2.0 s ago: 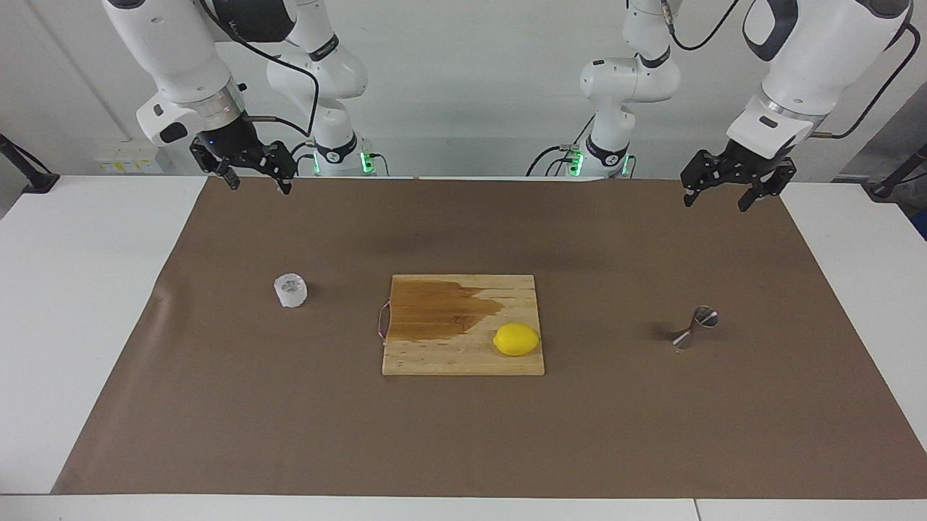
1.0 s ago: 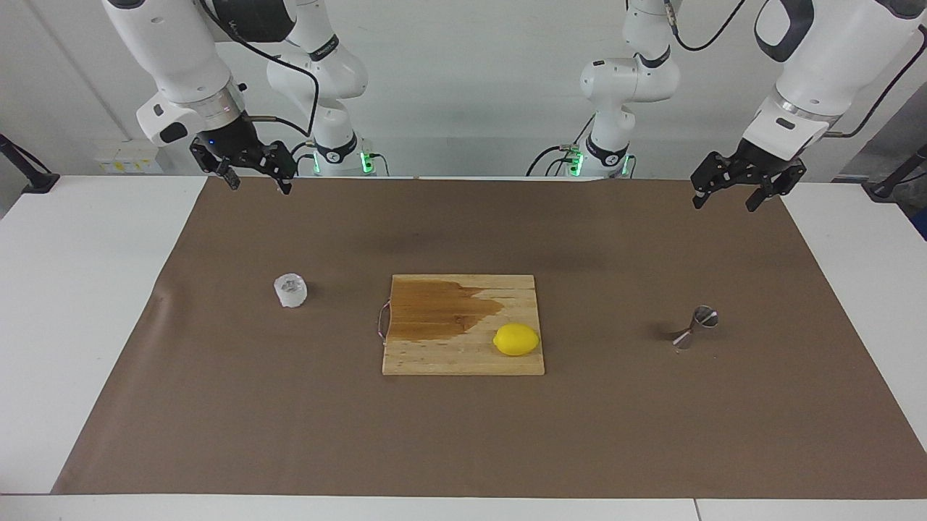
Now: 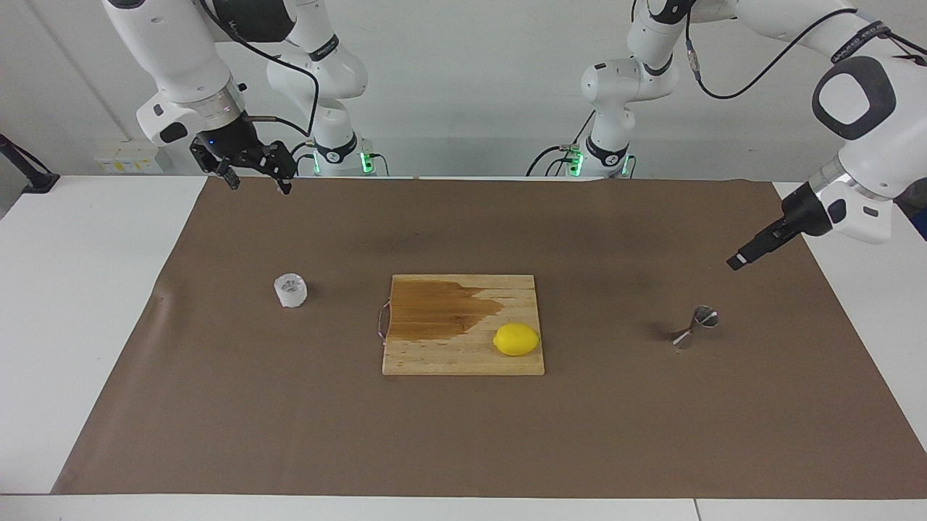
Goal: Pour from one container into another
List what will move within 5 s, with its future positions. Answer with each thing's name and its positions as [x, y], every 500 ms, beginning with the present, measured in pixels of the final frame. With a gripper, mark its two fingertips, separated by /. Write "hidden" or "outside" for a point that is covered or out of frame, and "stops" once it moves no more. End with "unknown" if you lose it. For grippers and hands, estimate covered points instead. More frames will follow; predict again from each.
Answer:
robot's left gripper: [746, 280]/[764, 258] [766, 320]/[770, 289] [776, 349]/[773, 316] [757, 364]/[742, 328] [735, 364]/[715, 326] [713, 360]/[694, 322] [704, 356]/[685, 318] [699, 349]/[684, 318] [694, 338]/[688, 327] [694, 336]/[689, 326] [679, 328]/[674, 318]

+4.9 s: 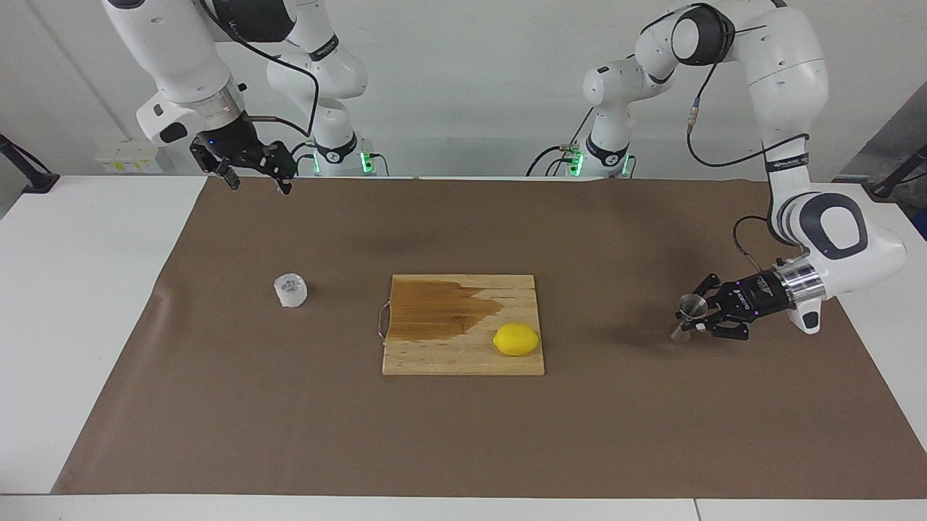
metal jigger: [687, 316] [653, 312] [586, 305] [547, 301] [500, 299] [465, 299] stops
robot's left gripper: [684, 329]/[678, 319] [635, 323]/[631, 313] [575, 318]/[572, 307] [522, 312]/[519, 301] [479, 313]/[476, 303] [459, 312]/[455, 303] [455, 309]/[452, 301] [457, 311]/[453, 303] [457, 311]/[454, 303] [461, 316]/[453, 298] [474, 324]/[459, 292]

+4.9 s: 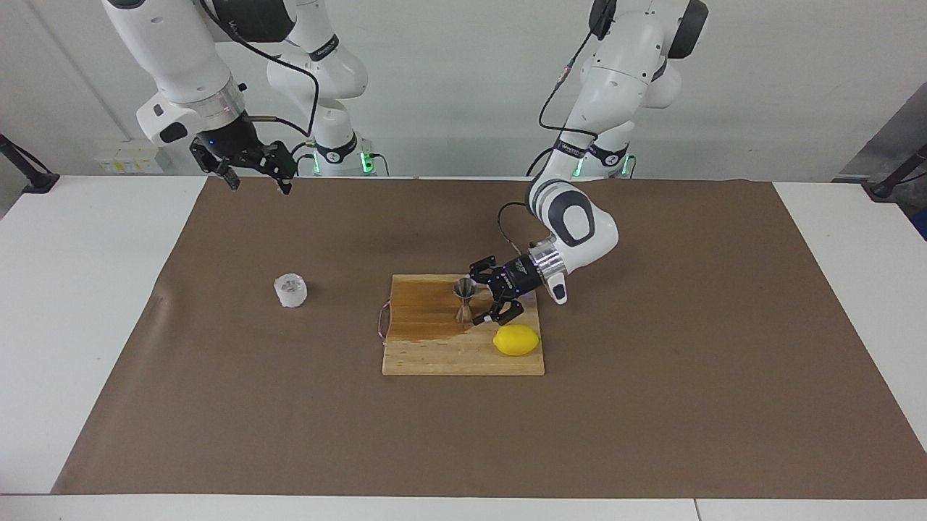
small translucent white cup: [291, 291] [291, 291] [291, 291] [291, 291] [291, 291] [291, 291] [291, 291] [291, 291] [293, 289] [301, 294] [337, 297]
robot's left gripper: [474, 324]/[458, 292] [474, 318]/[464, 288] [480, 293]/[477, 267] [513, 287]/[521, 268] [563, 276]/[589, 264] [642, 247]/[685, 244] [675, 213]/[727, 214] [681, 201]/[733, 202] [679, 210]/[730, 212] stops
robot's right gripper: [238, 186]/[287, 190] [233, 183]/[280, 188] [230, 187]/[280, 182] [216, 212]/[262, 185] [207, 245]/[238, 209] [231, 282]/[248, 245] [264, 298]/[278, 262] [289, 307]/[298, 274] [299, 305]/[304, 283] [305, 307]/[310, 289] [362, 308]/[367, 287]

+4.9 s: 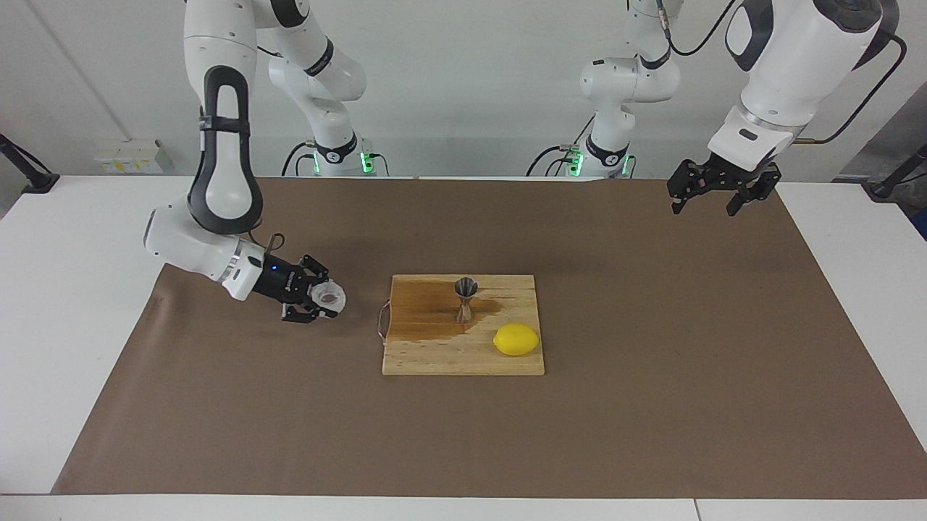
small translucent white cup: [329, 300] [395, 277] [412, 269] [431, 262] [446, 263] [449, 271] [451, 273] [452, 275] [452, 276] [457, 273] [445, 274]
robot's right gripper: [353, 311]/[358, 291] [397, 294]/[402, 274] [418, 285]/[423, 265] [432, 280]/[437, 260] [440, 283]/[444, 264] [443, 290]/[448, 271] stops

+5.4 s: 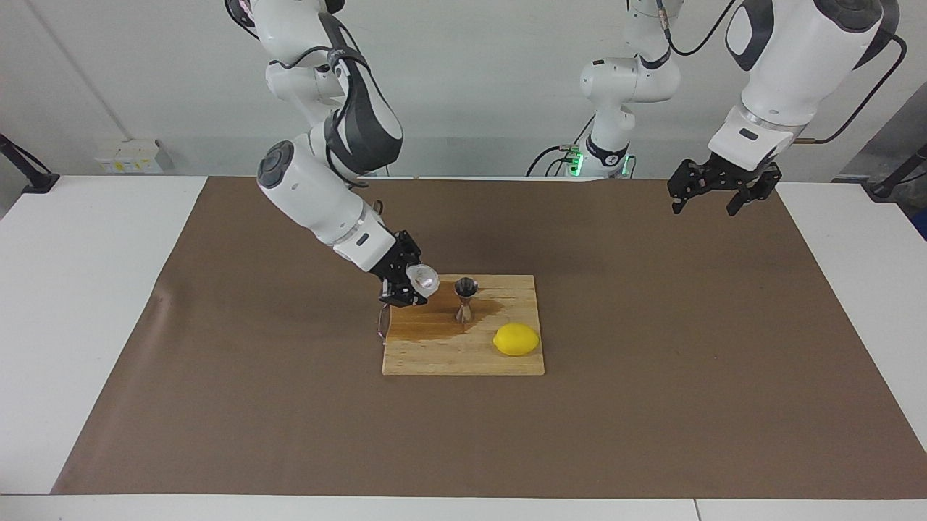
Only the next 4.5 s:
small translucent white cup: [422, 281] [368, 294] [338, 291] [312, 285] [303, 289] stops
robot's right gripper: [428, 300]/[431, 279] [380, 310]/[383, 290] [333, 301]/[335, 283] [312, 301]/[314, 284] [310, 307]/[314, 275] [303, 283]/[313, 246] [308, 290]/[334, 256] [306, 281]/[345, 264] [281, 237]/[327, 236] [239, 188]/[292, 189]

